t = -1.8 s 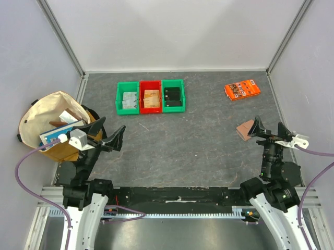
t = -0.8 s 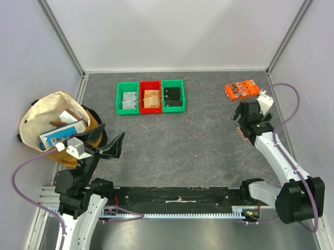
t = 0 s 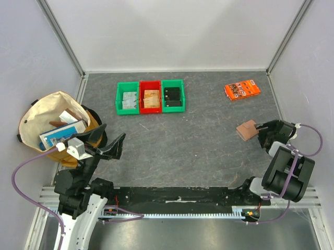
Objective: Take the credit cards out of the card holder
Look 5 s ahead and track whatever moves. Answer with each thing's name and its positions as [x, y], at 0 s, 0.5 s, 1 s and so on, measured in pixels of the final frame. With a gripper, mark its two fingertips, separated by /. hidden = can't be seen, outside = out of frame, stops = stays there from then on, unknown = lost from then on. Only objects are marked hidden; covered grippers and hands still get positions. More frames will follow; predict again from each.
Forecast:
brown leather card holder: [248, 130] [244, 128] [216, 124] [200, 123] [198, 123] [196, 125] [183, 136] [171, 145] stops
robot's left gripper: [106, 123]/[124, 131] [107, 123]/[124, 131] [115, 121]/[130, 129] [132, 123]/[145, 128] [137, 129]/[150, 131] [128, 126]/[143, 130] [132, 129]/[146, 132] [138, 135]/[151, 135] [152, 144]/[163, 142] [159, 146]/[166, 143] [164, 146]/[164, 146]
robot's right gripper: [256, 125]/[259, 137] [252, 129]/[253, 132] [229, 127]/[229, 127] [190, 137]/[190, 137] [194, 125]/[203, 125] [198, 110]/[208, 110] [182, 139]/[191, 137] [175, 146]/[185, 142] [173, 145]/[181, 142] [170, 144]/[176, 141] [170, 144]/[178, 140]

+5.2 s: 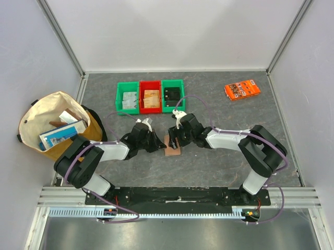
brown leather card holder: [172, 145] [173, 148] [173, 148] [177, 145] [181, 142] [185, 140] [180, 141] [177, 142] [172, 143] [170, 143] [168, 145]
robot's left gripper: [165, 147]/[165, 147] [166, 149]/[166, 149] [165, 149]/[165, 149] [161, 151]/[161, 151] [167, 142]/[178, 139] [171, 143]/[181, 141] [173, 145]/[180, 143] [174, 146]/[174, 146] [171, 148]/[171, 148] [170, 148]/[170, 148] [167, 151]/[167, 151]
robot's right gripper: [169, 145]/[179, 140] [171, 145]/[181, 140] [174, 146]/[180, 143] [186, 140]/[186, 140] [190, 133]/[199, 131] [192, 135]/[195, 134] [188, 135]/[189, 135] [184, 139]/[190, 138] [173, 144]/[182, 141] [174, 142]/[179, 141] [189, 138]/[189, 138]

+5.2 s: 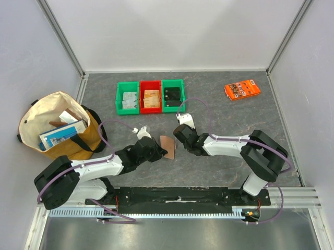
robot's left gripper: [166, 152]/[166, 152] [166, 152]/[166, 152] [165, 152]/[165, 152] [164, 152]/[168, 151] [163, 140]/[178, 139] [165, 147]/[181, 149] [166, 146]/[181, 149] [163, 143]/[174, 145] [152, 138]/[159, 138] [151, 144]/[151, 144] [159, 146]/[159, 146]
robot's right gripper: [190, 139]/[190, 139] [170, 140]/[182, 136] [177, 144]/[181, 143] [183, 145]/[183, 145] [184, 141]/[184, 141] [186, 141]/[186, 141] [188, 142]/[188, 142] [188, 143]/[188, 143] [188, 145]/[188, 145] [188, 144]/[188, 144] [187, 137]/[192, 136]

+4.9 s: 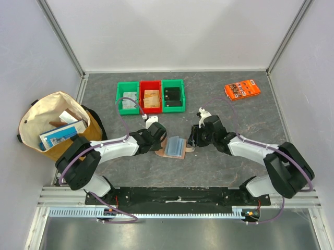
robot's left gripper: [158, 145]/[158, 145] [160, 147]/[160, 147] [161, 148]/[161, 148] [162, 148]/[162, 148] [154, 146]/[159, 146] [164, 146]/[164, 146] [158, 151]/[158, 151] [161, 151]/[161, 151] [160, 154]/[160, 154] [161, 147]/[161, 147] [161, 150]/[161, 150]
robot's right gripper: [187, 142]/[193, 141] [185, 138]/[187, 137] [181, 146]/[183, 145] [172, 147]/[175, 146] [171, 147]/[175, 146] [172, 149]/[175, 149] [170, 150]/[173, 150] [170, 150]/[172, 150] [171, 147]/[171, 147] [169, 149]/[169, 149] [168, 150]/[170, 149]

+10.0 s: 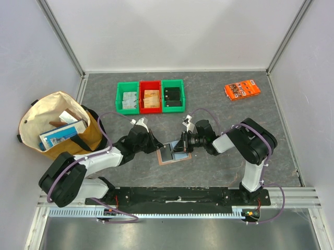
black credit card: [166, 153] [166, 153] [168, 153] [170, 152] [172, 151] [172, 151] [174, 150] [182, 140] [180, 133] [176, 138] [175, 139]
robot's left gripper: [163, 145]/[163, 145] [162, 151]/[162, 151] [162, 151]/[162, 151] [162, 152]/[162, 152] [163, 151]/[163, 151] [163, 151]/[163, 151] [163, 151]/[163, 151] [158, 149]/[164, 148] [165, 119]/[175, 128] [170, 134]/[172, 143] [170, 131]/[170, 131]
robot's right gripper: [172, 152]/[172, 152] [172, 153]/[172, 153] [172, 153]/[172, 153] [175, 151]/[175, 151] [178, 149]/[178, 149] [175, 149]/[177, 149] [178, 148]/[178, 148] [188, 140]/[188, 140] [181, 129]/[181, 129] [178, 136]/[178, 136] [179, 132]/[183, 125]

